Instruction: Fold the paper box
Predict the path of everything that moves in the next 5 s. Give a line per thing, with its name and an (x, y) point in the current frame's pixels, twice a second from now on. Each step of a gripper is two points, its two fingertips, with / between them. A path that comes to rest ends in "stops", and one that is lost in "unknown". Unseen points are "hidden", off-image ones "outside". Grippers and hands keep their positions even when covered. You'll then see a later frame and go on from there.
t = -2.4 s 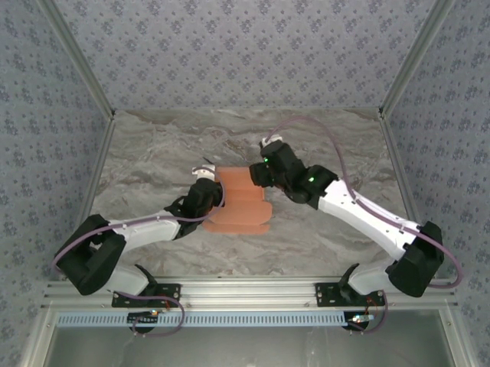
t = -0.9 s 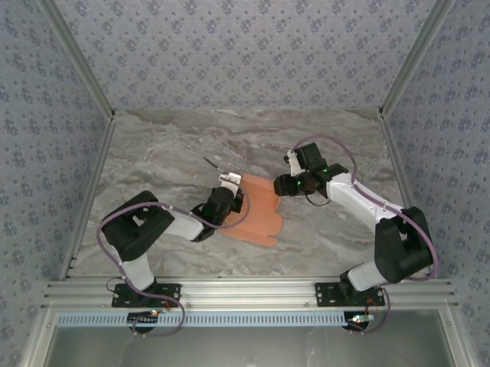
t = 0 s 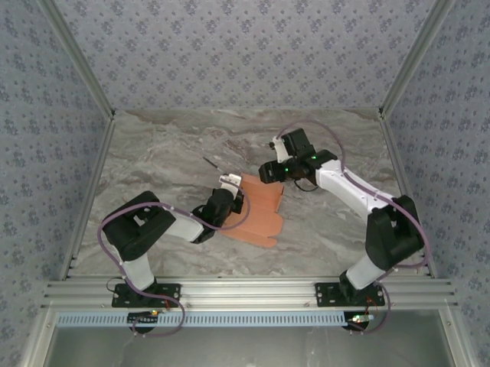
orange paper box: (253, 211) (252, 212) (250, 214) (251, 214) (251, 214) (250, 215) (250, 216) (250, 216) (248, 213) (243, 206) (243, 209)
robot's left gripper: (237, 185)/(238, 186) (237, 187)/(238, 187) (235, 188)/(236, 188) (237, 188)/(238, 188) (237, 189)/(238, 189) (236, 189)/(237, 189) (235, 189)/(237, 190) (236, 190)/(237, 190) (234, 186)/(235, 186) (229, 179)/(230, 179) (231, 200)/(232, 201)
robot's right gripper: (262, 175)/(277, 172) (250, 179)/(264, 175) (246, 180)/(259, 176) (242, 175)/(255, 172) (240, 178)/(252, 175) (237, 179)/(249, 177) (237, 181)/(248, 180) (239, 180)/(252, 179) (265, 154)/(278, 156) (293, 166)/(309, 166) (302, 183)/(319, 183)

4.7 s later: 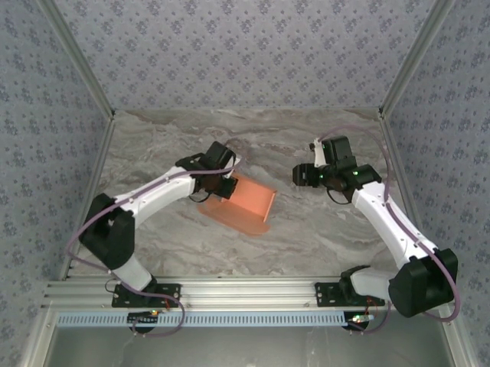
orange paper box: (240, 203) (245, 213) (256, 210) (252, 211) (247, 211) (237, 211) (224, 205) stops
thin dark pen: hidden hidden hidden hidden hidden (213, 165) (213, 165) (213, 165) (212, 166) (196, 171) (185, 171)
robot's left gripper: (229, 188)/(230, 188) (235, 201)/(236, 202) (244, 198)/(245, 199) (247, 193)/(252, 199) (254, 171)/(263, 179) (195, 155)/(211, 158) (180, 161)/(196, 159) (195, 168)/(208, 164) (207, 163)/(219, 162) (203, 165)/(206, 165) (183, 173)/(184, 172)
robot's right gripper: (296, 174)/(313, 174) (304, 185)/(321, 186) (303, 196)/(320, 196) (292, 206)/(306, 207) (271, 220)/(282, 221) (245, 234)/(255, 233) (241, 214)/(252, 212) (261, 206)/(273, 205) (264, 209)/(276, 209) stops

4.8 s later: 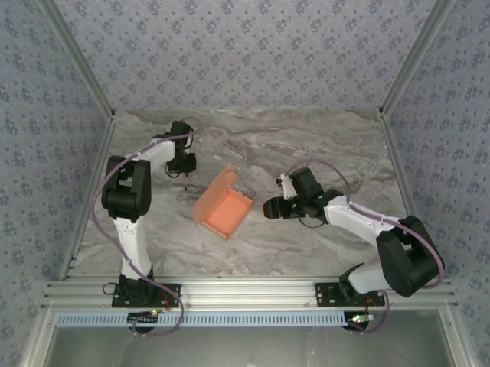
thin dark pen: (187, 174) (182, 167) (177, 160) (221, 186) (236, 206) (233, 211) (232, 214) (231, 218) stops
robot's left gripper: (187, 170)/(188, 170) (182, 174)/(183, 174) (177, 151)/(179, 151) (242, 185)/(243, 186) (242, 201)/(243, 203) (235, 209)/(236, 211) (231, 208)/(234, 212) (234, 201)/(240, 207) (206, 171)/(219, 175) (164, 217)/(176, 212) (180, 230)/(187, 227)
robot's right gripper: (265, 211)/(277, 210) (265, 211)/(277, 210) (271, 203)/(283, 202) (291, 188)/(303, 189) (296, 191)/(308, 192) (296, 191)/(308, 193) (295, 192)/(308, 193) (290, 194)/(302, 194) (259, 204)/(271, 201) (244, 197)/(255, 195) (243, 194)/(254, 192)

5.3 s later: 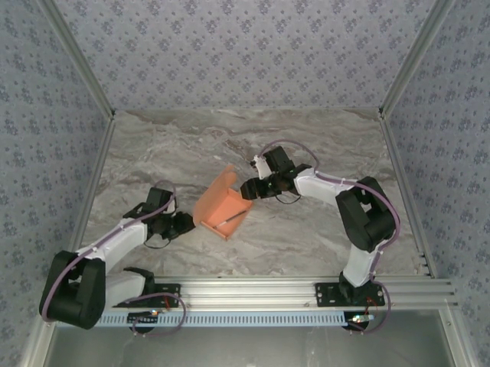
orange paper box: (222, 204) (225, 203) (231, 200) (233, 199) (225, 201) (219, 207) (217, 208) (222, 207) (238, 201) (257, 193) (257, 193)
thin dark pen: (230, 219) (234, 217) (239, 213) (240, 213) (231, 217) (225, 223) (224, 224) (228, 223) (240, 219) (252, 210) (252, 210)
robot's left gripper: (186, 229)/(193, 226) (192, 226)/(198, 223) (202, 217)/(208, 213) (201, 193)/(209, 189) (179, 210)/(191, 204) (170, 217)/(182, 210) (173, 229)/(180, 225) (186, 231)/(192, 227) (204, 215)/(210, 211) (214, 189)/(222, 186) (204, 181)/(217, 182)
robot's right gripper: (242, 194)/(254, 192) (244, 195)/(256, 193) (258, 186)/(270, 186) (257, 189)/(268, 189) (246, 206)/(256, 204) (242, 213)/(253, 211) (246, 207)/(257, 205) (252, 201)/(263, 200) (268, 192)/(280, 192) (289, 196)/(302, 195) (282, 190)/(291, 187)

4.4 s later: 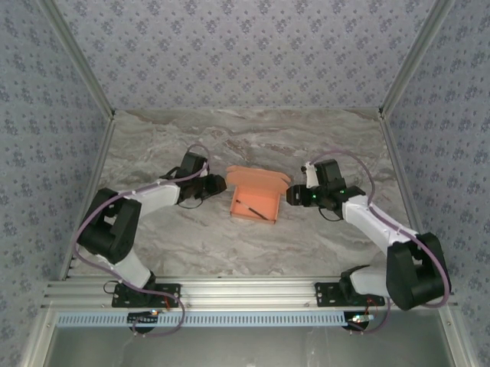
orange paper box: (257, 193) (257, 193) (257, 191) (258, 187) (258, 185) (260, 185) (261, 183) (260, 183) (260, 182) (257, 181) (252, 178)
thin dark pen: (252, 210) (252, 210) (252, 209) (252, 205) (252, 203) (252, 202) (253, 200) (254, 200) (256, 199) (256, 198) (249, 193)
robot's left gripper: (217, 190)/(224, 186) (202, 180)/(215, 180) (215, 179)/(228, 186) (226, 169)/(237, 178) (219, 167)/(231, 176) (230, 161)/(241, 171) (238, 165)/(241, 168) (238, 170)/(239, 171) (234, 170)/(235, 170) (232, 173)/(233, 173) (219, 175)/(227, 175)
robot's right gripper: (288, 195)/(301, 195) (283, 190)/(293, 188) (282, 186)/(286, 185) (283, 184)/(285, 184) (284, 183)/(286, 182) (285, 183)/(286, 183) (287, 182)/(288, 182) (286, 180)/(287, 180) (283, 175)/(284, 175) (280, 172)/(281, 172) (277, 172)/(277, 172)

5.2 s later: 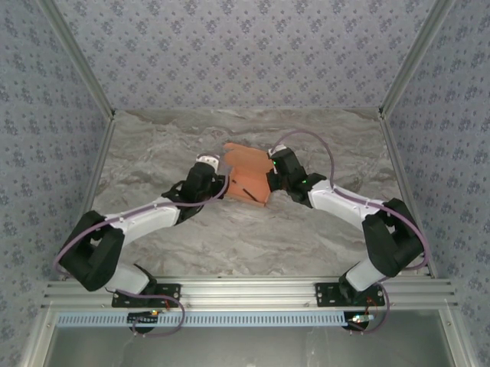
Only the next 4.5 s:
robot's left gripper: (214, 175)/(225, 177) (209, 170)/(224, 176) (218, 158)/(232, 167) (228, 160)/(234, 164) (229, 161)/(231, 162) (233, 164)/(234, 164) (229, 168)/(229, 168) (227, 169)/(227, 169) (225, 175)/(225, 175) (224, 180)/(224, 180)

